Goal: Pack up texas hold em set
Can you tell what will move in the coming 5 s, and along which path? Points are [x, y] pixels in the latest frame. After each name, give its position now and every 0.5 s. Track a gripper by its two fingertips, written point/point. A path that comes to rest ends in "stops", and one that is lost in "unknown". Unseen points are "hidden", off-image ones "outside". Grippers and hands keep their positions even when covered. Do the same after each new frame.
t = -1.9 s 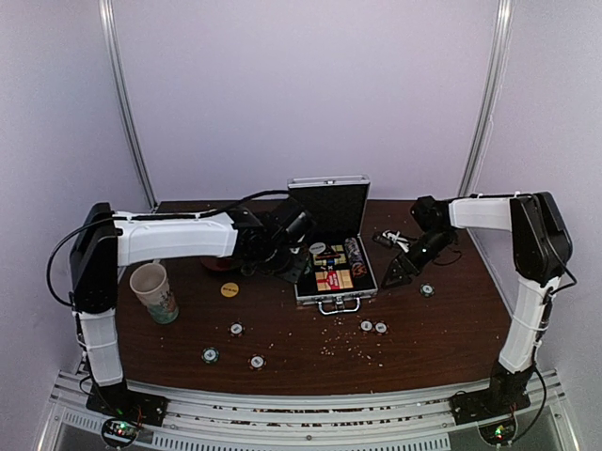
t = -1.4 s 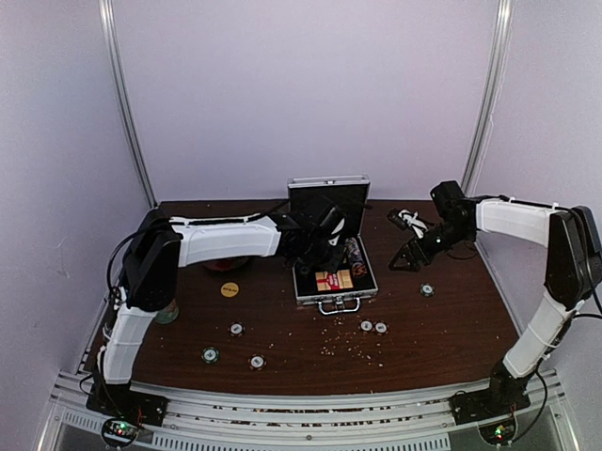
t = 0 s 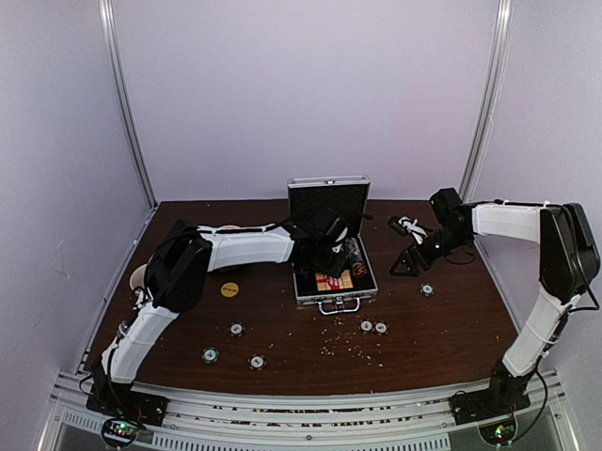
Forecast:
robot's left gripper: [335, 264]/[342, 268] [337, 260]/[345, 264] [325, 276]/[334, 281] [255, 307]/[270, 317] [231, 309]/[253, 322] [220, 280]/[245, 288] [216, 283]/[241, 292] [218, 288]/[241, 295] [224, 286]/[242, 292] stops
robot's right gripper: [391, 273]/[402, 262] [391, 273]/[402, 262] [391, 272]/[401, 261] [402, 265]/[413, 255] [414, 256]/[425, 248] [409, 247]/[421, 238] [403, 250]/[414, 240] [400, 253]/[411, 242] stops

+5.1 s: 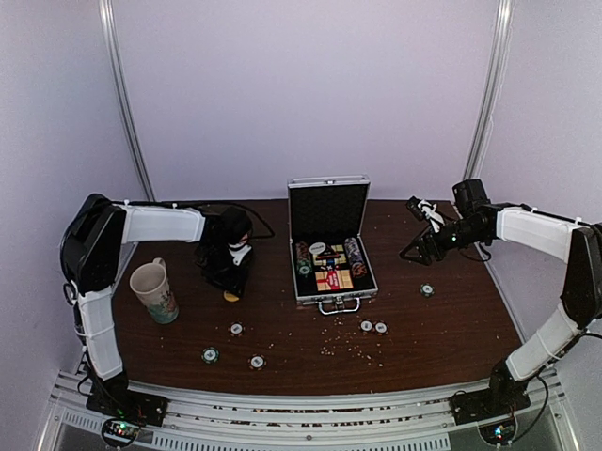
orange blind button: [231, 295] [305, 299] [334, 281] stops
robot's left gripper: [228, 290]/[242, 296] [297, 288]/[311, 297] [329, 272]/[343, 280] [330, 272]/[344, 280] [327, 273]/[345, 282] [308, 242]/[328, 258] [272, 223]/[300, 253] [256, 222]/[283, 248] stops
robot's right gripper: [401, 255]/[412, 243] [401, 255]/[413, 243] [401, 255]/[413, 243] [401, 255]/[413, 243] [400, 259]/[411, 246] [401, 232]/[414, 217] [383, 262]/[392, 240] [389, 319]/[392, 297] [381, 336]/[383, 312] [380, 339]/[382, 318] [377, 336]/[378, 322]

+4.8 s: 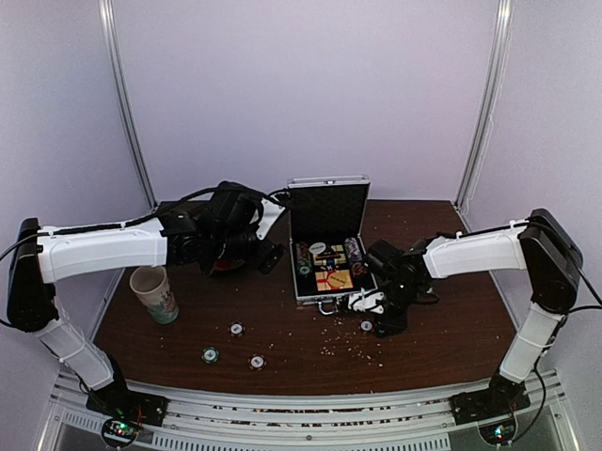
robot's right gripper: [378, 337]/[379, 322] [371, 330]/[372, 316] [369, 332]/[370, 320] [365, 331]/[366, 319] [365, 331]/[366, 319] [367, 335]/[368, 319] [366, 336]/[368, 318] [365, 334]/[366, 318] [365, 332]/[367, 318] [365, 331]/[366, 318] [363, 300]/[367, 288]

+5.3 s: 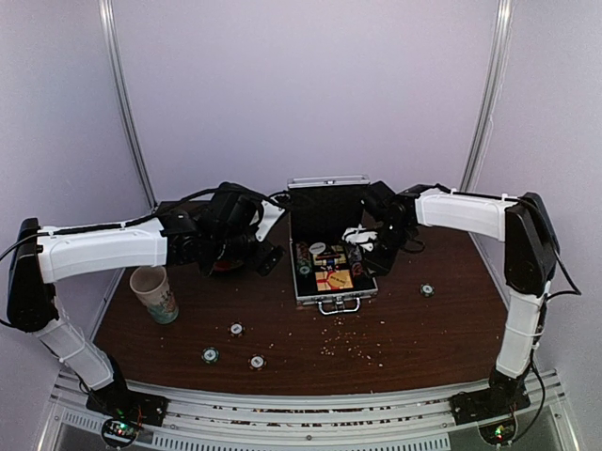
robot's left gripper: [256, 227]/[282, 253] [256, 227]/[282, 253] [256, 228]/[282, 253] [256, 228]/[282, 253] [256, 228]/[282, 253] [256, 228]/[282, 253] [256, 228]/[282, 254] [252, 252]/[274, 271] [222, 312]/[244, 330] [227, 320]/[243, 331] [226, 320]/[242, 332]
robot's right gripper: [367, 276]/[372, 265] [362, 275]/[367, 264] [359, 279]/[365, 267] [357, 277]/[364, 265] [357, 280]/[366, 263] [363, 271]/[374, 254] [363, 271]/[373, 255] [380, 255]/[392, 237] [385, 293]/[399, 267] [385, 293]/[396, 268] [386, 299]/[396, 275]

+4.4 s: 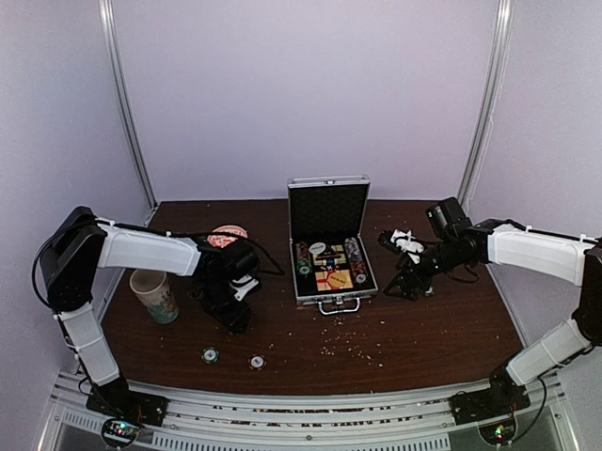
robot's left gripper: [227, 319]/[244, 332] [227, 320]/[242, 331] [225, 324]/[238, 334] [255, 309]/[265, 318] [325, 287]/[335, 297] [355, 269]/[364, 278] [354, 271]/[363, 280] [351, 268]/[365, 282] [348, 263]/[362, 277] [348, 262]/[362, 276] [321, 251]/[338, 267]
robot's right gripper: [385, 292]/[396, 268] [385, 299]/[395, 275] [386, 300]/[395, 278] [386, 300]/[395, 278] [390, 288]/[403, 269] [393, 283]/[407, 265] stops

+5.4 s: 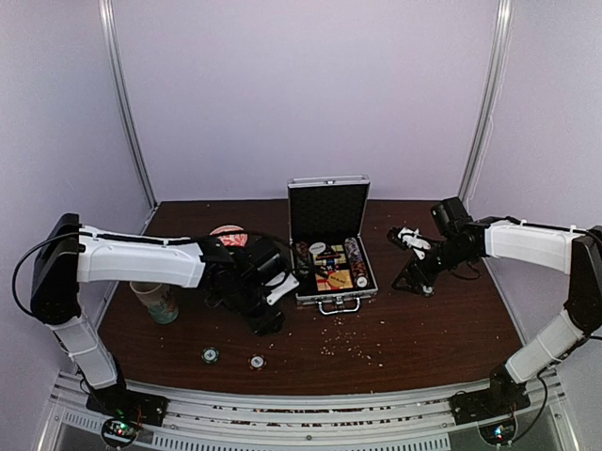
red and black poker chip: [257, 362] [257, 362] hidden hidden hidden hidden [347, 342] [347, 342] [347, 342] hidden hidden
robot's left gripper: [268, 315]/[279, 329] [246, 348]/[256, 366] [250, 357]/[258, 374] [267, 358]/[273, 371] [335, 338]/[340, 350] [337, 328]/[345, 348] [285, 256]/[301, 275] [267, 241]/[285, 259] stops
robot's right gripper: [393, 286]/[406, 268] [393, 288]/[405, 270] [393, 288]/[405, 270] [393, 290]/[405, 271] [393, 290]/[405, 272] [394, 285]/[406, 266] [371, 288]/[376, 257] [344, 340]/[340, 312] [348, 349]/[343, 325] [349, 353]/[344, 333] [348, 351]/[345, 337]

